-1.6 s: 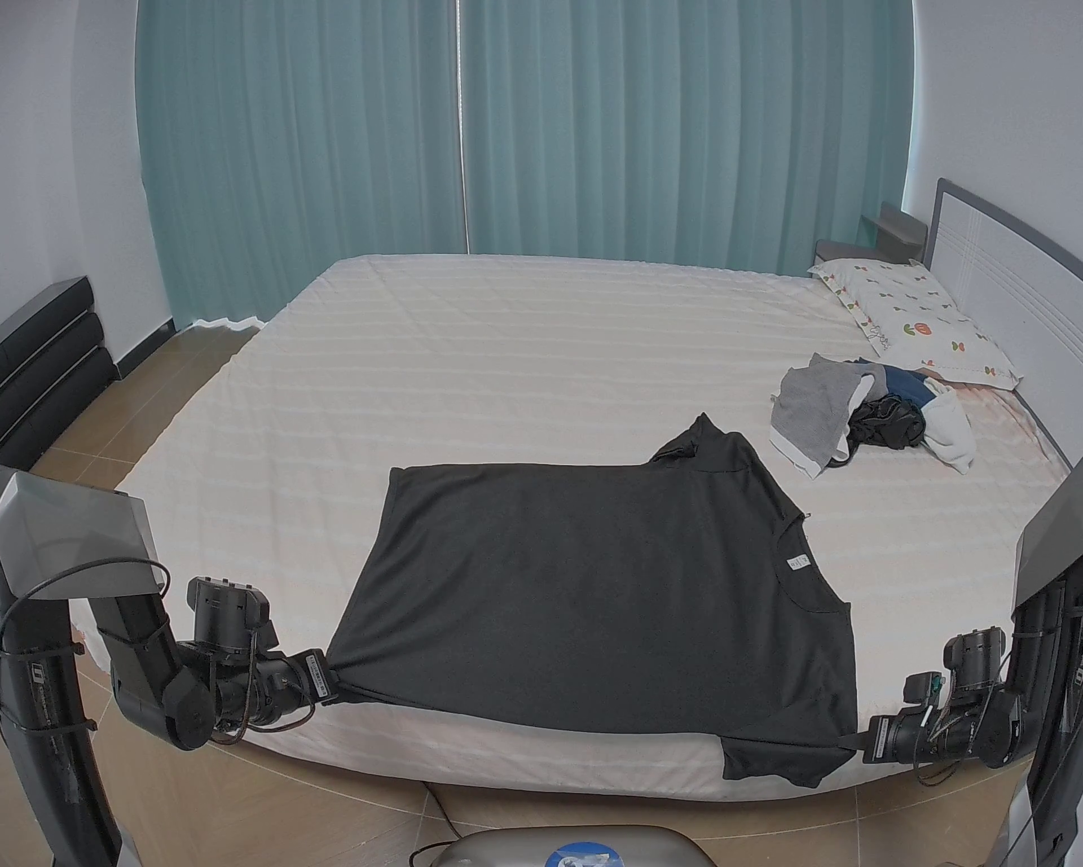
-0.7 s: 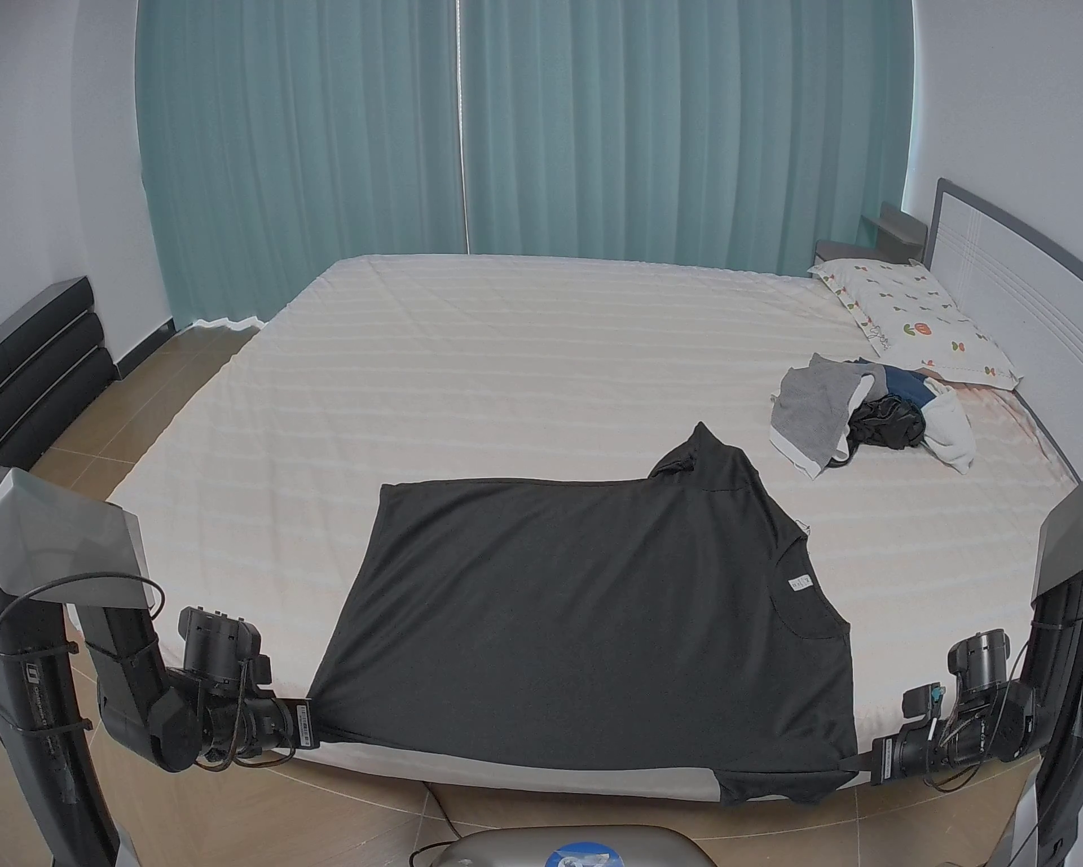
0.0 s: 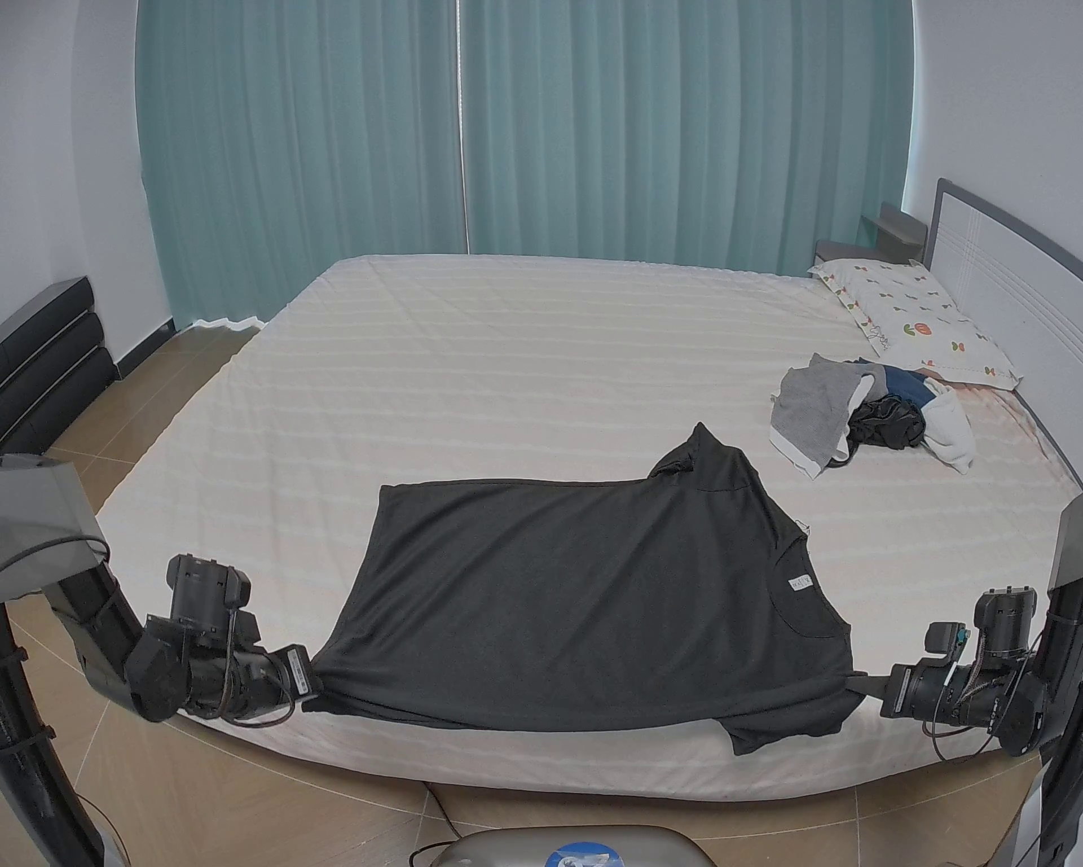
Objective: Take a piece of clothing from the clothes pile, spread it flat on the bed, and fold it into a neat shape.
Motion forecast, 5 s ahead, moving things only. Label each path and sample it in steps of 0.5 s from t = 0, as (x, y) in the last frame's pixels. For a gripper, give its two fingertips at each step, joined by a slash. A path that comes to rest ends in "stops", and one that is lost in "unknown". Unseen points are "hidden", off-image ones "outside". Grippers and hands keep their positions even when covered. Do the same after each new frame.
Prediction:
robot's left gripper: (315, 685)/(319, 684) (316, 638)/(319, 634) (320, 607)/(323, 603) (324, 607)/(327, 603) (334, 597)/(336, 592) (349, 593)/(352, 589) (355, 595)/(357, 591) (354, 594)/(356, 590) (337, 624)/(371, 557) (330, 623)/(363, 554) (343, 627)/(386, 566)
robot's right gripper: (852, 677)/(854, 678) (847, 611)/(848, 612) (846, 599)/(847, 600) (845, 597)/(847, 599) (838, 596)/(840, 597) (821, 601)/(823, 602) (820, 599)/(822, 600) (815, 593)/(818, 594) (800, 573)/(836, 605) (837, 551)/(861, 597) (837, 556)/(857, 605)

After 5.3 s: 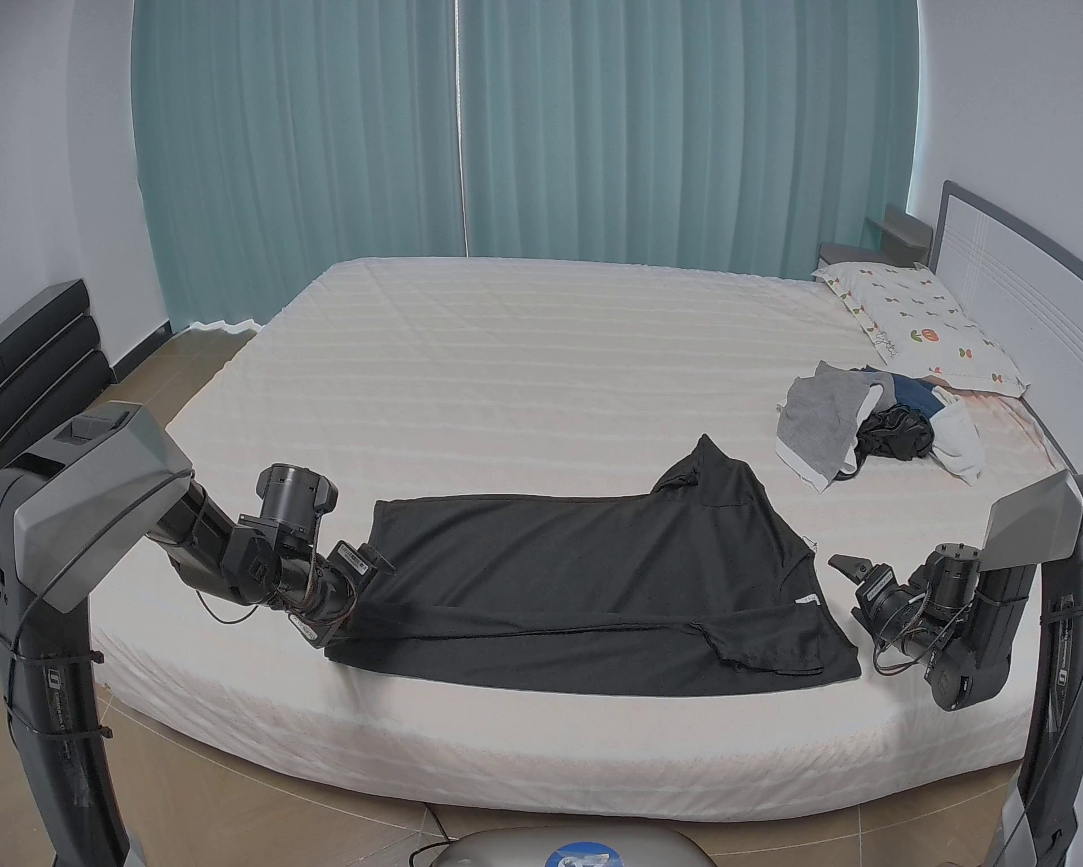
black T-shirt: (606, 589) (606, 589) (606, 589) (606, 589) (606, 589) (606, 589) (606, 589) (606, 589) (606, 595) (607, 609) (607, 623)
robot's left gripper: (348, 632)/(392, 572) (361, 605)/(364, 601) (348, 602)/(357, 589) (348, 627)/(389, 566) (365, 605)/(367, 602) (359, 585)/(361, 582) (356, 586)/(363, 575) (335, 611)/(368, 547) (332, 620)/(362, 552) (345, 632)/(379, 563) (359, 652)/(407, 593)

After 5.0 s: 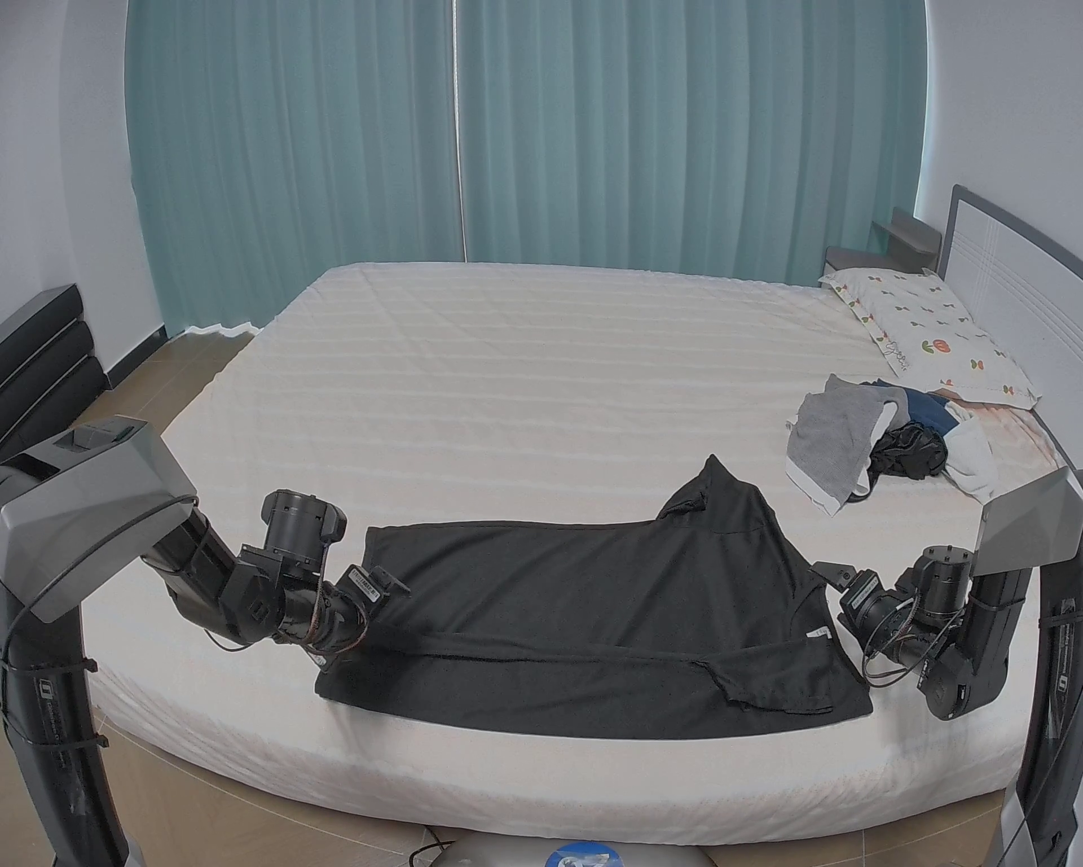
robot's left gripper: (359, 652)/(407, 593) (356, 623)/(401, 565) (339, 601)/(372, 538) (335, 601)/(368, 539) (325, 605)/(375, 560) (356, 612)/(415, 580) (345, 620)/(405, 589) (360, 612)/(370, 606) (344, 604)/(348, 602) (338, 596)/(342, 593) (338, 596)/(341, 594)
robot's right gripper: (818, 563)/(842, 611) (817, 564)/(842, 612) (818, 565)/(842, 613) (818, 565)/(842, 613) (817, 569)/(842, 618) (805, 581)/(833, 627) (804, 583)/(832, 629) (806, 581)/(834, 627) (808, 571)/(841, 612) (782, 592)/(824, 610) (783, 605)/(822, 619)

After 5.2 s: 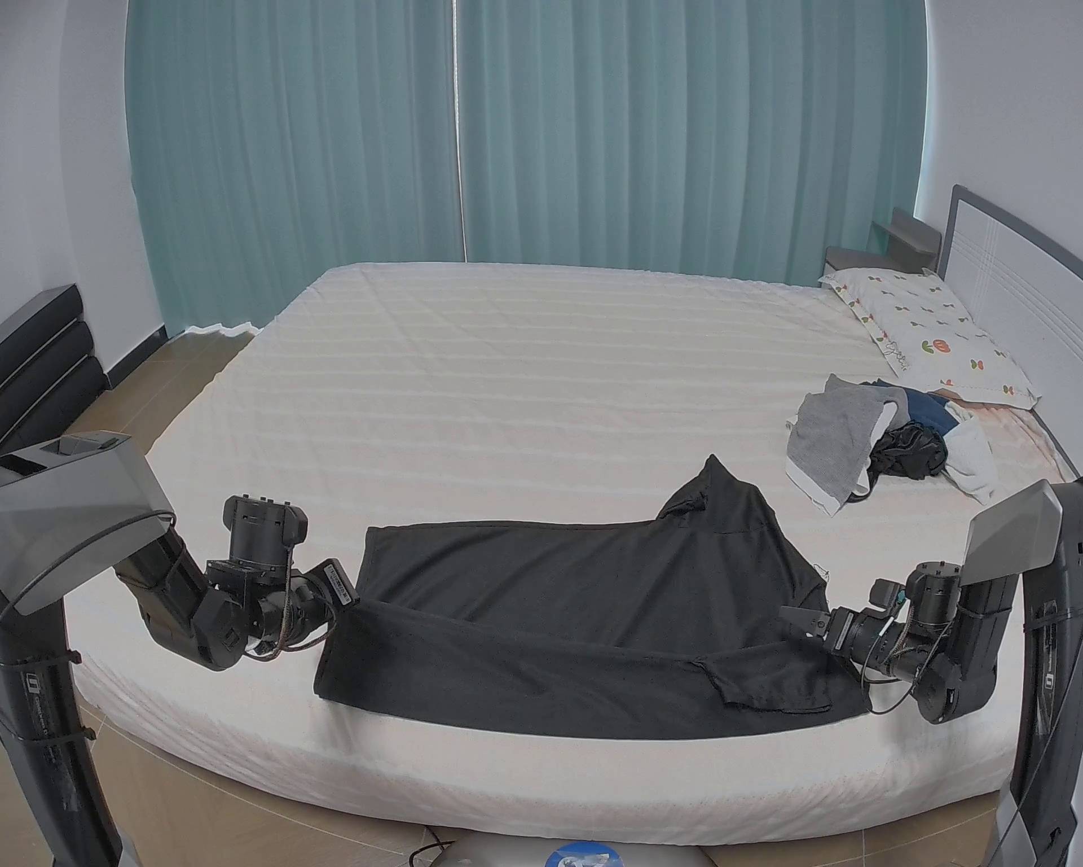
robot's left gripper: (338, 595)/(341, 593) (338, 593)/(341, 591) (338, 594)/(342, 592) (337, 593)/(340, 592) (325, 600)/(329, 598) (305, 618)/(309, 617) (291, 646)/(295, 645) (285, 660)/(290, 659) (287, 658)/(291, 657) (300, 648)/(304, 647) (324, 633)/(327, 631)
robot's right gripper: (785, 605)/(823, 618) (780, 623)/(818, 631) (803, 628)/(806, 628) (810, 626)/(812, 626) (834, 621)/(836, 622) (851, 617)/(853, 618) (862, 613)/(863, 613) (872, 610)/(873, 611) (874, 616)/(876, 616) (866, 618)/(867, 619) (846, 616)/(848, 617)

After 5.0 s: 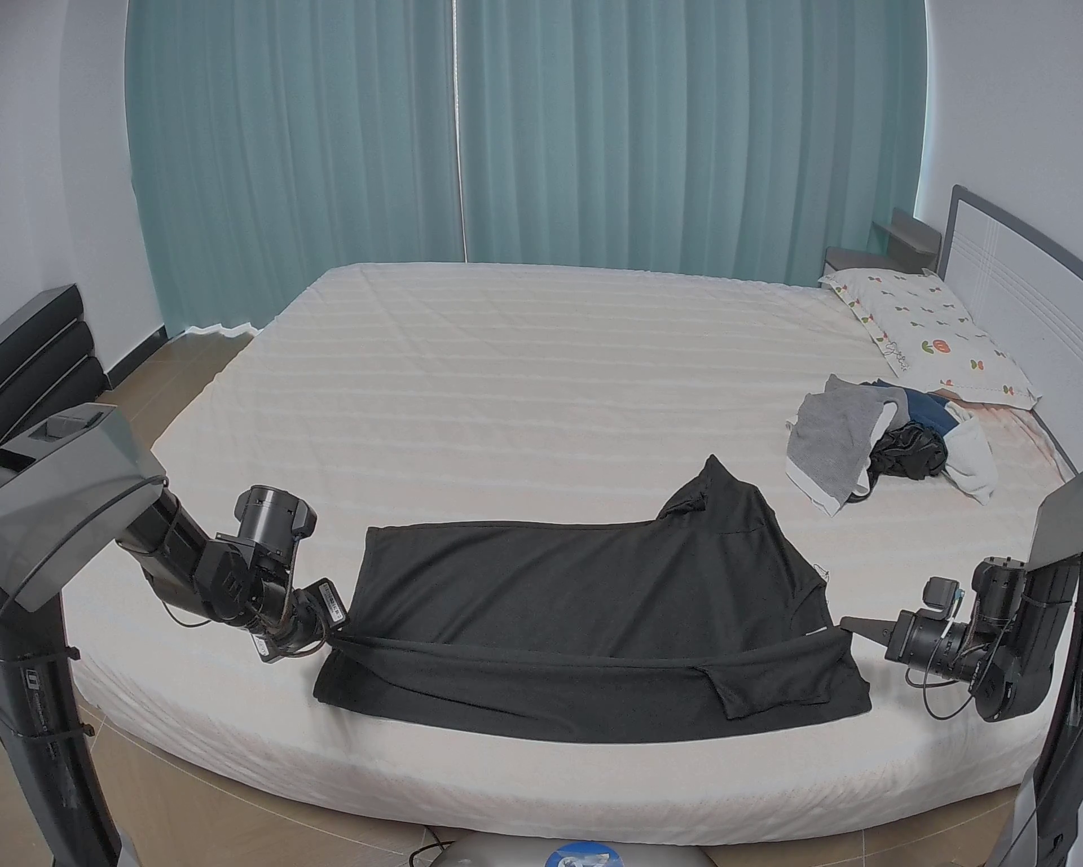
robot's left gripper: (324, 633)/(327, 631) (339, 635)/(342, 633) (336, 617)/(340, 614) (324, 601)/(328, 599) (334, 615)/(337, 612) (337, 619)/(340, 617) (312, 642)/(367, 599) (304, 629)/(354, 580) (305, 624)/(354, 572) (307, 622)/(357, 570) (329, 574)/(378, 525)
robot's right gripper: (846, 616)/(848, 617) (830, 623)/(831, 623) (829, 621)/(830, 621) (830, 618)/(831, 619) (827, 609)/(828, 609) (824, 605)/(825, 606) (807, 599)/(837, 613) (819, 583)/(847, 609) (819, 585)/(847, 611) (817, 588)/(846, 614) (818, 591)/(844, 622)

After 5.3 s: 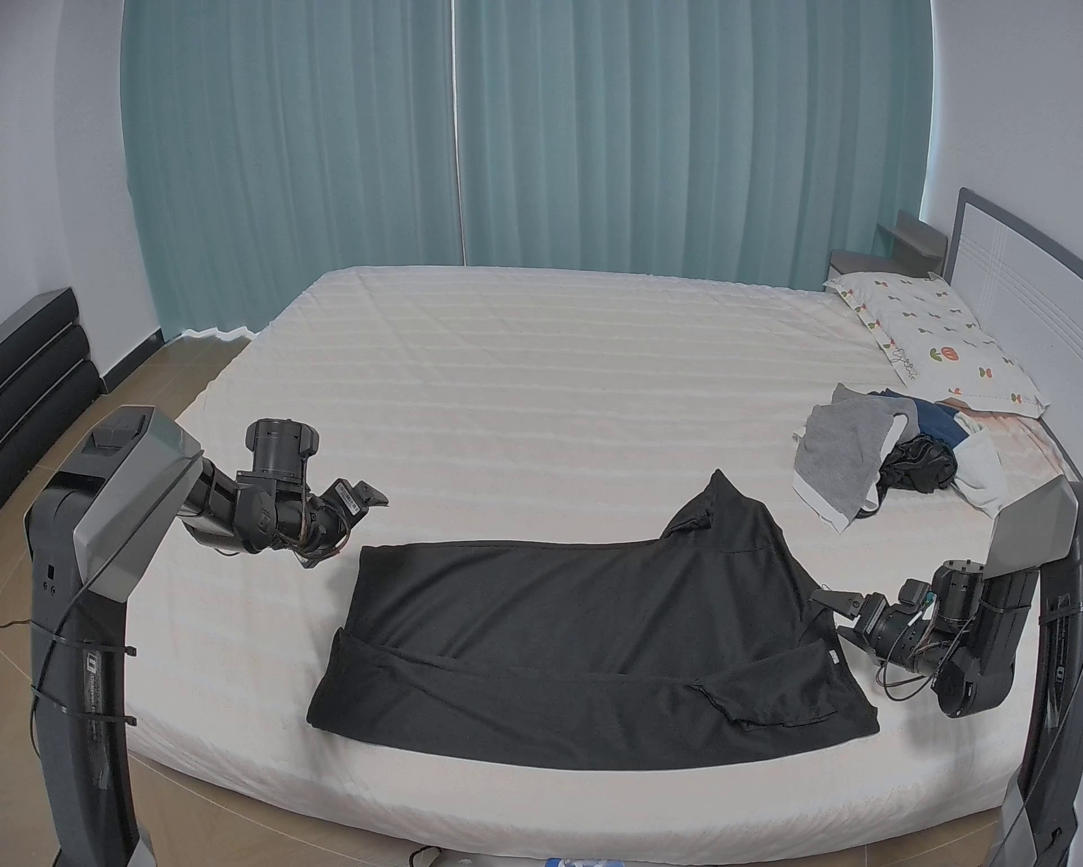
robot's left gripper: (339, 548)/(386, 502) (350, 549)/(393, 506) (356, 556)/(400, 514) (368, 538)/(371, 536) (355, 528)/(357, 525) (351, 527)/(353, 524) (351, 528)/(352, 525) (348, 526)/(350, 523) (344, 521)/(346, 518) (332, 504)/(334, 501) (332, 504)/(334, 501)
robot's right gripper: (818, 590)/(842, 624) (813, 594)/(837, 627) (813, 595)/(837, 628) (813, 594)/(837, 627) (809, 549)/(841, 583) (769, 493)/(813, 521) (745, 493)/(791, 519) (779, 508)/(781, 509) (788, 501)/(790, 502) (812, 478)/(813, 480) (821, 485)/(822, 487)

